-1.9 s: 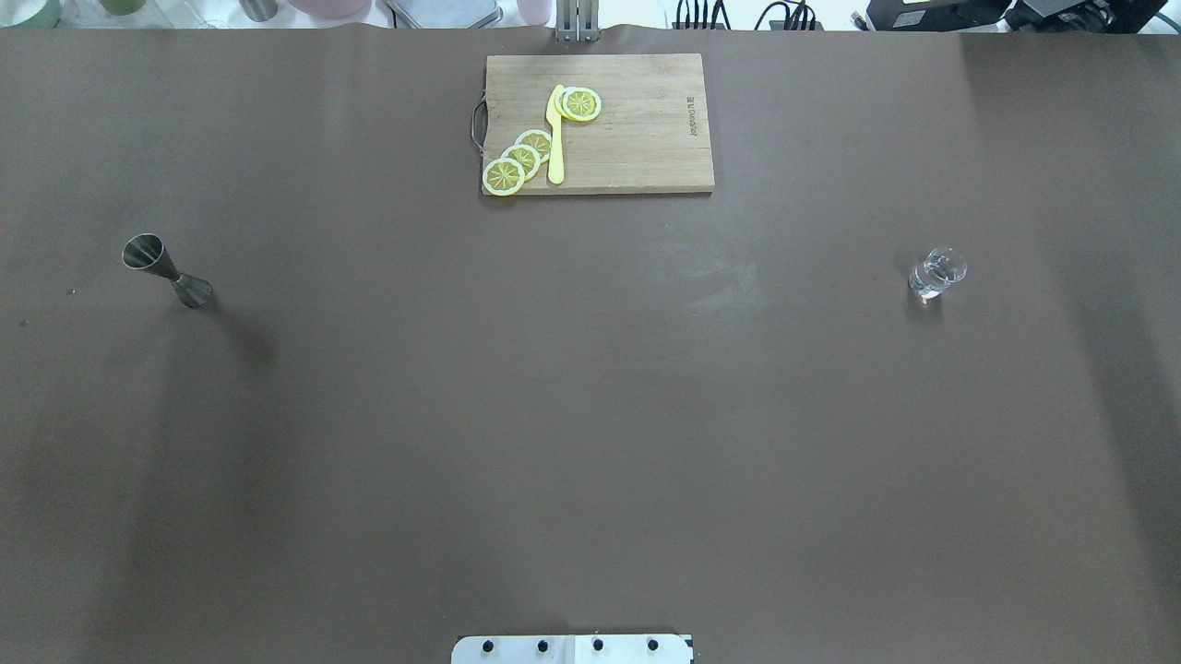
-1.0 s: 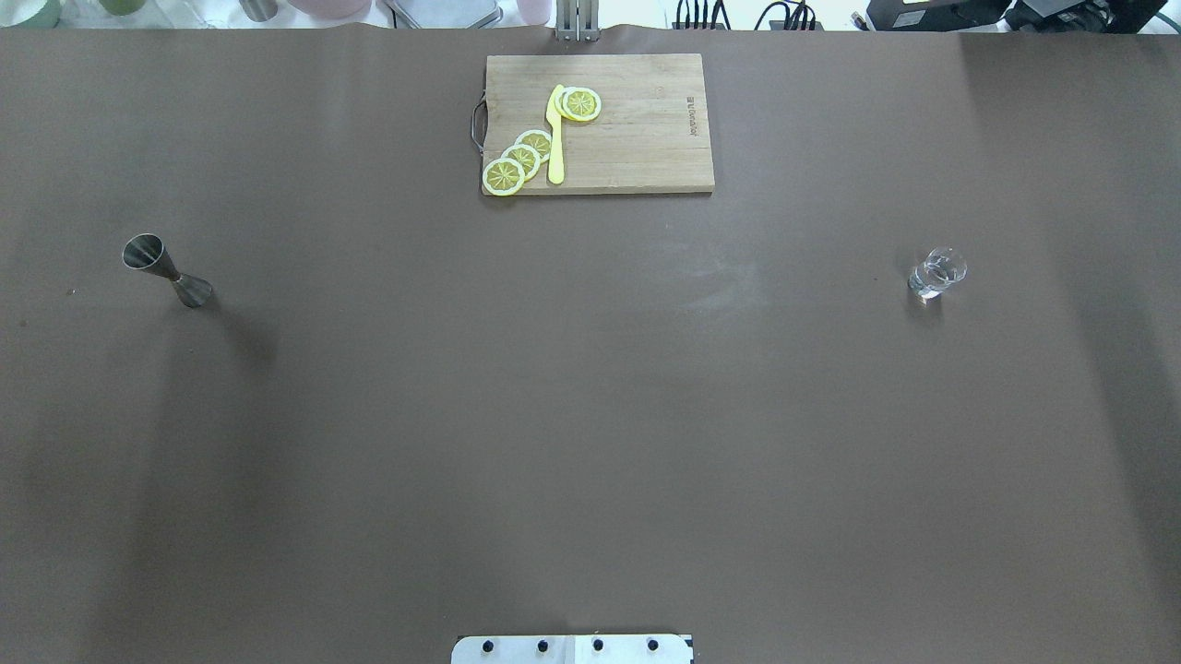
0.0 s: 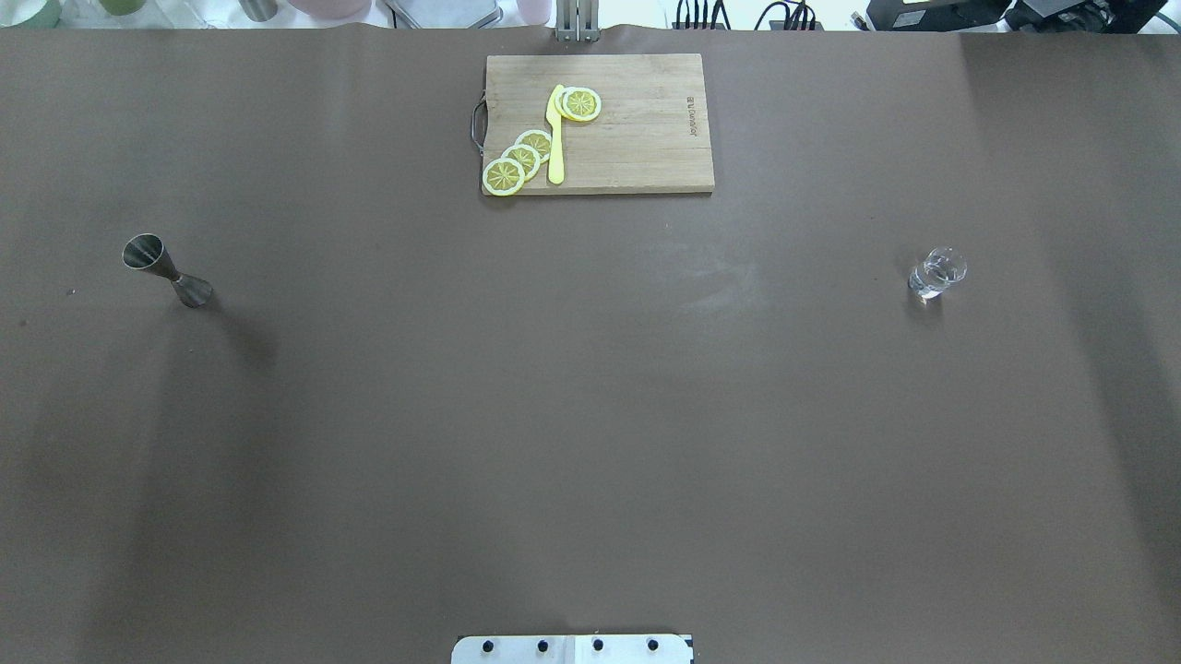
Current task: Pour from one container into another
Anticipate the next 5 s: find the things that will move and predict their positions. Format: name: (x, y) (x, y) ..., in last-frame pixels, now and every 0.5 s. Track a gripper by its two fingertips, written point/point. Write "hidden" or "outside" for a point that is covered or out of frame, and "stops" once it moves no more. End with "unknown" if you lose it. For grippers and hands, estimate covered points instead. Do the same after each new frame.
robot's left gripper: outside outside outside outside outside outside/(42, 387) (9, 393)/(86, 369) (33, 365)/(112, 346) (60, 355)/(133, 344) (98, 328)/(172, 324) (122, 309)/(201, 311)
robot's right gripper: outside outside outside outside outside outside outside outside (1157, 322)/outside (1111, 325)/(1157, 297) (1093, 317)/(1135, 277)

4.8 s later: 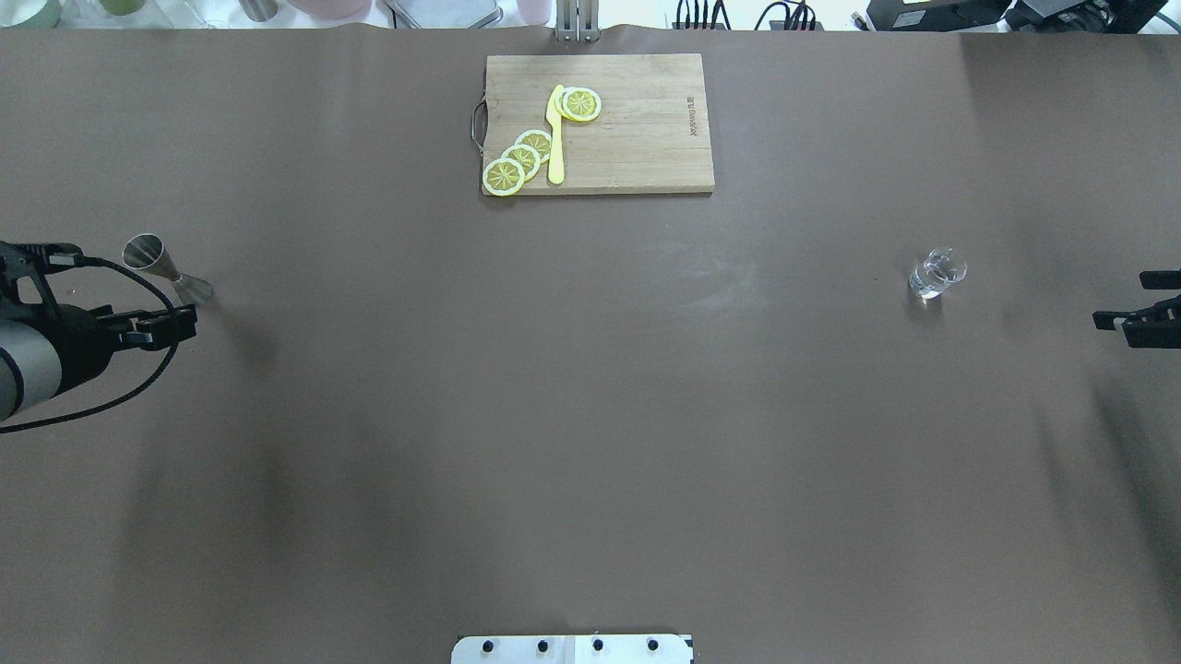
robot's left gripper: (117, 311)/(194, 312) (133, 316)/(212, 319) (121, 329)/(199, 323) (114, 340)/(187, 324) (118, 329)/(192, 315) (120, 316)/(194, 302) (128, 303)/(202, 290) (134, 296)/(208, 284) (133, 297)/(206, 285) (132, 293)/(206, 281) (141, 287)/(212, 273)
robot's right gripper: (1098, 319)/(1141, 282) (1087, 315)/(1126, 274) (1087, 303)/(1128, 261) (1066, 282)/(1107, 240) (1056, 272)/(1096, 228) (1028, 261)/(1074, 214) (1026, 267)/(1073, 221) (1032, 283)/(1074, 244) (1011, 315)/(1043, 273) (1000, 322)/(1027, 270) (993, 305)/(1017, 251)

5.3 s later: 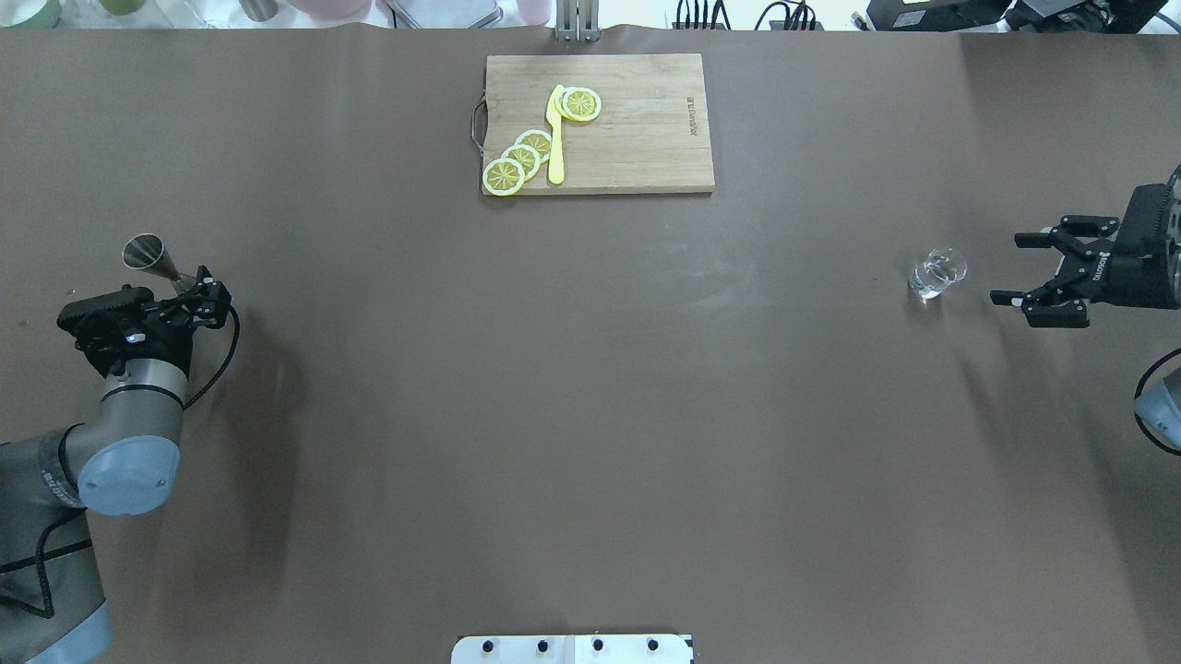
steel jigger: (168, 271) (168, 271) (168, 271) (168, 271) (168, 271) (168, 271) (166, 269) (164, 258) (164, 226) (229, 190) (273, 169)
robot's left gripper: (135, 286)/(205, 269) (137, 278)/(206, 261) (141, 275)/(211, 258) (141, 274)/(209, 257) (152, 272)/(212, 258) (164, 269)/(200, 260) (165, 264)/(188, 258) (171, 253)/(187, 249) (173, 222)/(190, 220) (225, 200)/(242, 199) (295, 168)/(312, 169)
robot's right gripper: (991, 295)/(1013, 242) (977, 294)/(996, 241) (964, 290)/(981, 237) (953, 284)/(969, 230) (946, 287)/(961, 233) (941, 294)/(956, 240) (933, 293)/(948, 239) (927, 297)/(941, 244) (923, 295)/(936, 249) stops

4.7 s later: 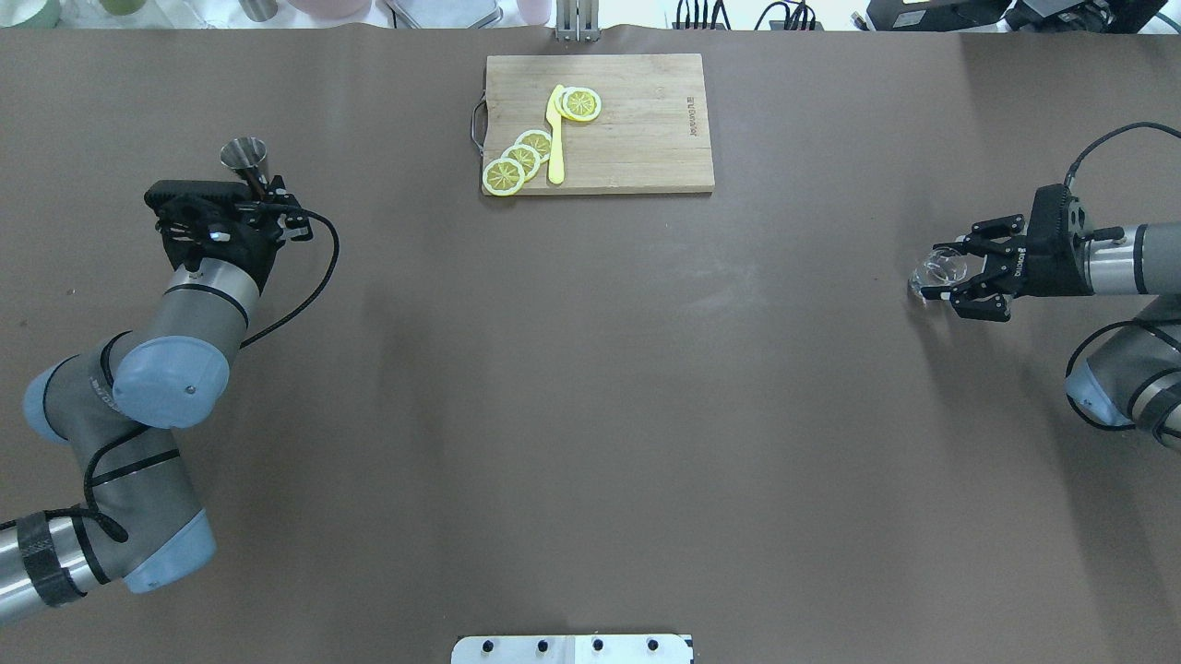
steel jigger: (257, 175) (285, 165) (355, 139) (391, 149) (414, 164) (460, 176) (520, 216) (547, 248) (571, 280) (586, 299) (587, 300)
small clear glass cup: (937, 275) (937, 275) (937, 268) (936, 252) (915, 229) (890, 210) (898, 209) (909, 207) (920, 206) stops
robot's left gripper: (263, 180)/(280, 181) (319, 155)/(336, 158) (361, 142)/(378, 145) (403, 156)/(420, 158) (427, 173)/(443, 176) (471, 184)/(484, 192) (526, 220)/(537, 232) (585, 285)/(594, 299) (596, 298)/(604, 312) (593, 309)/(601, 324) (596, 310)/(603, 325)
robot's right gripper: (922, 292)/(933, 252) (922, 286)/(930, 255) (921, 282)/(930, 253) (918, 267)/(926, 238) (896, 244)/(906, 213) (870, 227)/(880, 195) (876, 224)/(886, 192) (897, 211)/(907, 179) (906, 215)/(916, 183) stops

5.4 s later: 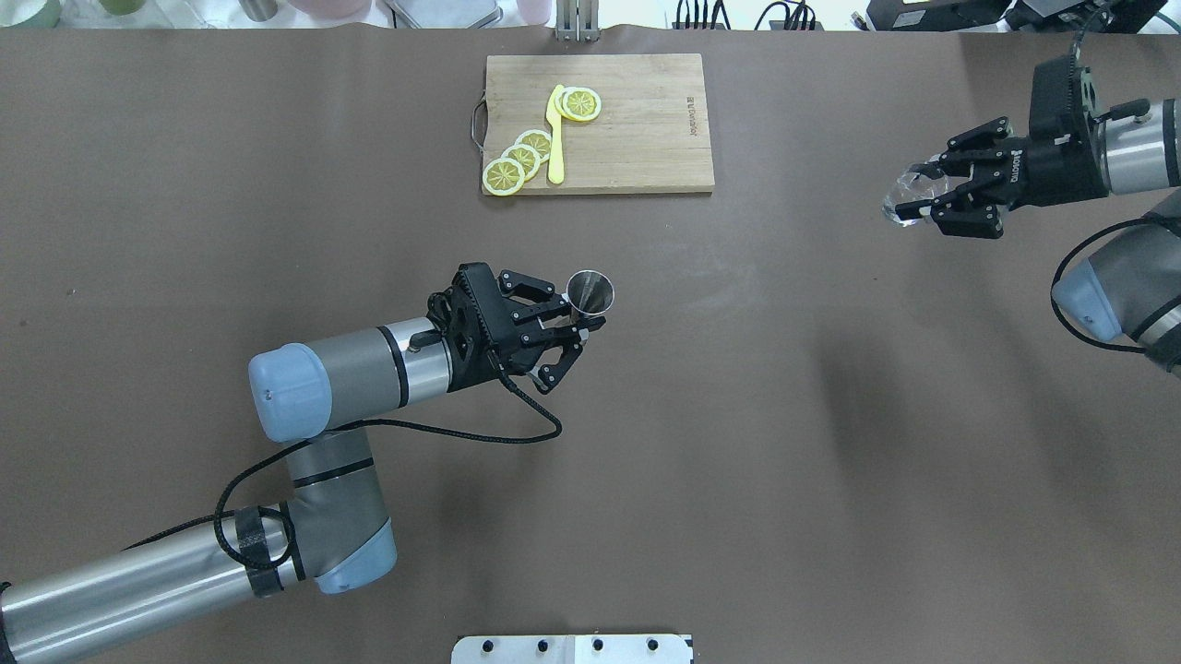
small clear glass cup: (913, 195) (907, 180) (888, 158) (849, 168) (808, 191) (768, 230) (737, 264) (719, 268) (701, 266) (692, 264) (681, 266)
robot's right gripper: (897, 213)/(904, 180) (888, 199)/(895, 165) (864, 177)/(875, 141) (820, 189)/(832, 149) (778, 227)/(783, 183) (735, 272)/(734, 227) (727, 298)/(725, 253) (705, 302)/(704, 257) (690, 304)/(691, 259) (683, 301)/(685, 256) (671, 308)/(674, 263)

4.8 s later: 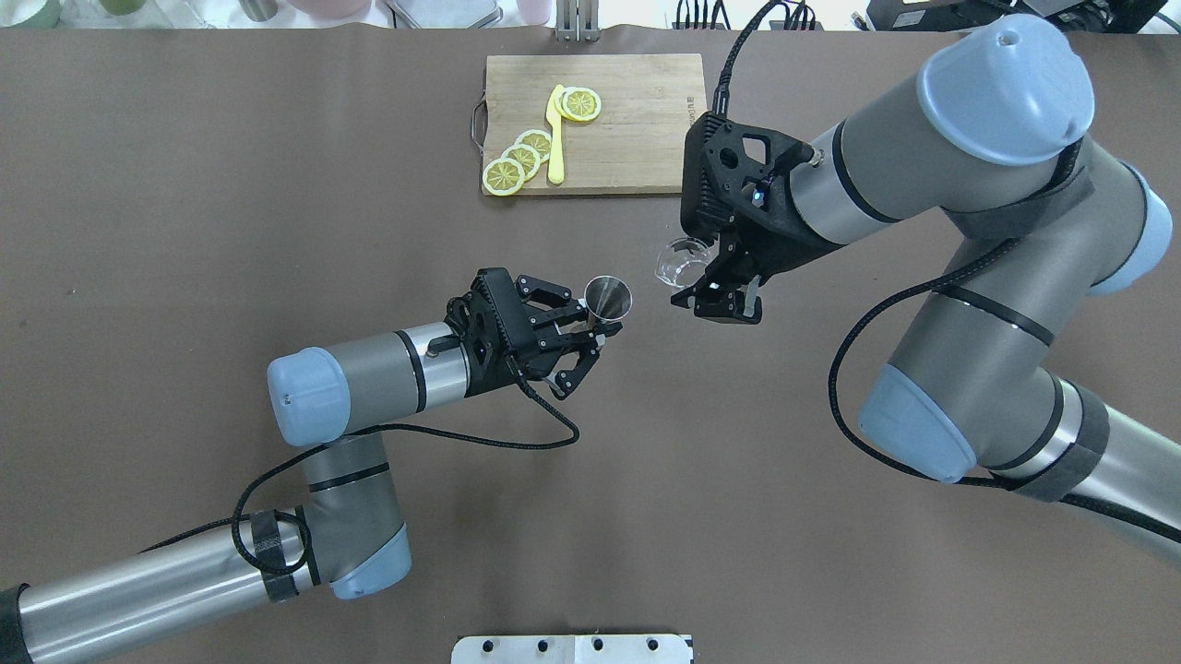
small clear glass cup: (685, 264) (671, 270) (661, 275) (658, 277) (655, 278) (654, 276) (652, 275) (646, 276) (642, 287) (640, 289) (638, 299)
robot's right gripper: (675, 304)/(678, 260) (663, 311)/(665, 266) (658, 312)/(661, 267) (654, 313)/(658, 268) (652, 317)/(655, 273) (654, 314)/(658, 270) (653, 310)/(657, 265) (647, 311)/(650, 265) (646, 320)/(647, 274) (649, 324)/(649, 279) (651, 329)/(649, 283)

